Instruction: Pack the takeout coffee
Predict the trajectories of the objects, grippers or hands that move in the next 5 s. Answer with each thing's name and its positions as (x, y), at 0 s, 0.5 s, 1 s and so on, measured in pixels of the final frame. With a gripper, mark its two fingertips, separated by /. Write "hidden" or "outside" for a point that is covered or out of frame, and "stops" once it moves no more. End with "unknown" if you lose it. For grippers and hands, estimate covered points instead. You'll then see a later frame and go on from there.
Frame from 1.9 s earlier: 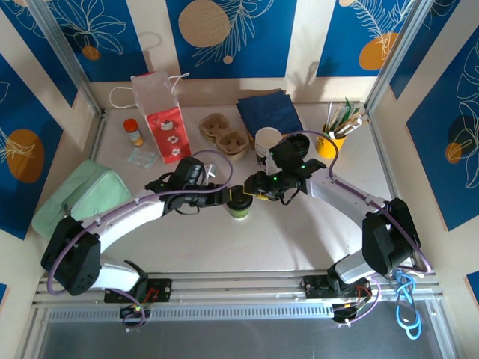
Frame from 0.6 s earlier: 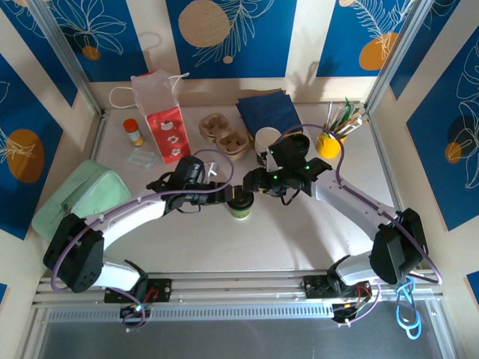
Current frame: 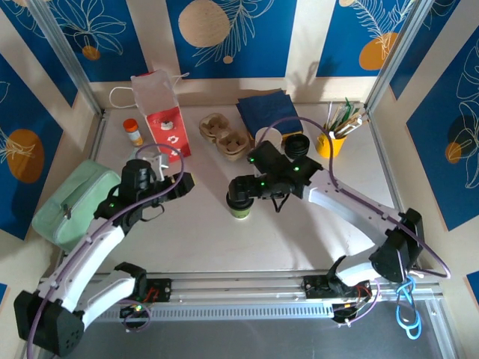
green coffee cup with black lid: (239, 203) (239, 203) (239, 203) (239, 203) (239, 203) (260, 194) (283, 185) (310, 176) (331, 170) (342, 168) (342, 167)
robot's left gripper: (181, 183)/(193, 179) (176, 186)/(188, 182) (176, 191)/(188, 186) stops
robot's right gripper: (237, 193)/(264, 191) (230, 199)/(258, 191) (231, 200)/(255, 192) (231, 200)/(252, 193) (231, 200)/(252, 193) (236, 197)/(255, 190) (274, 181)/(294, 179) (304, 168)/(323, 169) (329, 162)/(348, 168) (338, 160)/(356, 167) (338, 157)/(358, 166)

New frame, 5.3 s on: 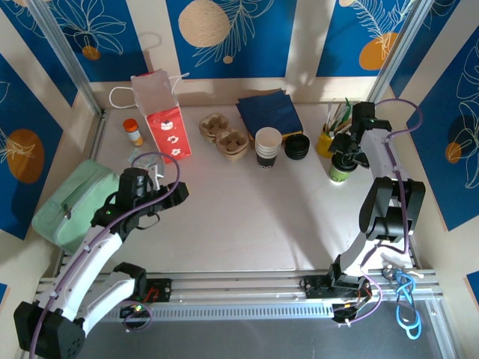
robot's left gripper: (173, 193)/(186, 189) (173, 191)/(186, 187) (174, 190)/(187, 185) (180, 186)/(192, 181) (188, 185)/(199, 180) (200, 175)/(208, 169) (213, 160)/(220, 154) (220, 154)/(224, 150) (224, 150)/(228, 146) (226, 145)/(227, 143) (227, 135)/(227, 134)
robot's right gripper: (338, 153)/(361, 163) (340, 143)/(363, 155) (312, 137)/(333, 146) (278, 145)/(297, 150) (262, 154)/(278, 156) (249, 161)/(264, 162) (256, 160)/(271, 161) (266, 160)/(281, 163) (274, 160)/(289, 163) stops

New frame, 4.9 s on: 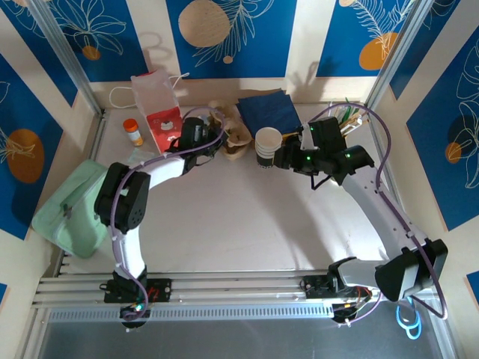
brown pulp cup carrier: (228, 125) (223, 147) (219, 171) (222, 199) (222, 198) (223, 197) (223, 197) (224, 196) (228, 198) (233, 202) (237, 206)
robot's left gripper: (227, 136)/(228, 136) (216, 144)/(216, 144) (202, 184)/(202, 184) (202, 208)/(202, 208) (203, 207)/(203, 207) (204, 207)/(204, 207) (204, 206)/(204, 206) (206, 205)/(206, 205) (199, 202)/(209, 202) (149, 153)/(168, 144) (131, 124)/(149, 114)
robot's right gripper: (277, 160)/(292, 164) (269, 161)/(286, 159) (237, 178)/(253, 163) (216, 203)/(228, 180) (218, 204)/(228, 182) (219, 202)/(227, 186) (218, 203)/(226, 187) (221, 200)/(227, 187) (224, 200)/(228, 190) (230, 209)/(235, 199) (235, 212)/(240, 202)

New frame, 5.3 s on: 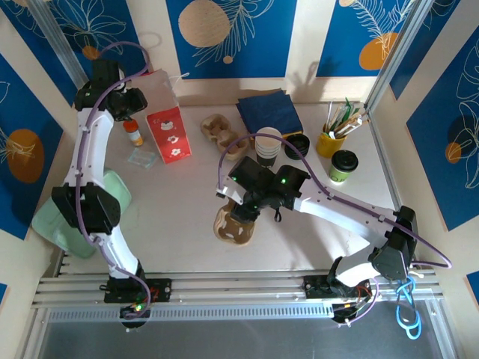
brown pulp cup carrier: (239, 209) (240, 210) (242, 211) (244, 212) (248, 214) (250, 211) (246, 202) (239, 187) (235, 176) stops
red paper bag: (162, 118) (162, 118) (162, 118) (173, 128) (189, 154) (200, 180) (213, 193) (225, 198) (229, 198) stops
robot's left gripper: (128, 109)/(140, 103) (131, 107)/(139, 103) (136, 109)/(139, 108) (150, 115)/(150, 114) (169, 140)/(169, 140) (173, 168)/(173, 168) (190, 180)/(190, 180) (203, 184)/(203, 184) stops
robot's right gripper: (237, 214)/(241, 204) (238, 215)/(243, 205) (239, 216)/(244, 206) (241, 218)/(245, 208) (245, 219)/(249, 208) (245, 215)/(249, 204) (240, 201)/(243, 188) (230, 190)/(233, 177) (225, 179)/(228, 169) (227, 183)/(230, 175) (230, 179)/(234, 172)

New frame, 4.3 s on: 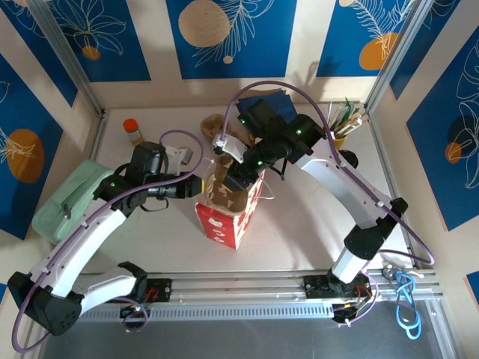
brown pulp cup carrier: (233, 174) (233, 174) (233, 174) (232, 175) (231, 177) (233, 171) (234, 167) (231, 175) (231, 183) (234, 188) (234, 188)
robot's right gripper: (225, 185)/(228, 175) (229, 181)/(233, 173) (229, 182)/(233, 174) (229, 186)/(233, 178) (229, 188)/(233, 181) (228, 177)/(232, 168) (232, 169)/(238, 160) (230, 179)/(235, 169) (229, 188)/(234, 179) (231, 195)/(236, 187) (231, 196)/(236, 188)

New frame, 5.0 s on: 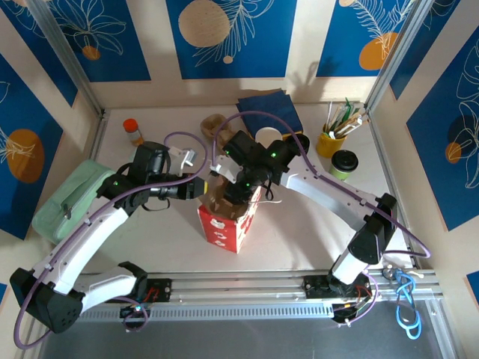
brown pulp cup carrier: (234, 188) (234, 193) (235, 198) (236, 204) (237, 208) (237, 209) (237, 209) (237, 209) (237, 209) (237, 209) (233, 209)
robot's left gripper: (207, 187)/(207, 187) (208, 187)/(208, 187) (208, 186)/(208, 186) (207, 186)/(207, 186) (207, 186)/(207, 186) (208, 186)/(208, 186) (207, 186)/(208, 186) (194, 181)/(208, 180) (180, 173)/(197, 174) (177, 172)/(194, 174) (172, 170)/(189, 172)
robot's right gripper: (231, 196)/(236, 188) (235, 200)/(239, 192) (233, 205)/(238, 197) (230, 206)/(236, 195) (227, 209)/(237, 191) (219, 197)/(232, 179) (222, 174)/(241, 163) (260, 164)/(282, 168) (254, 173)/(275, 179) (253, 178)/(264, 181) (251, 179)/(252, 179)

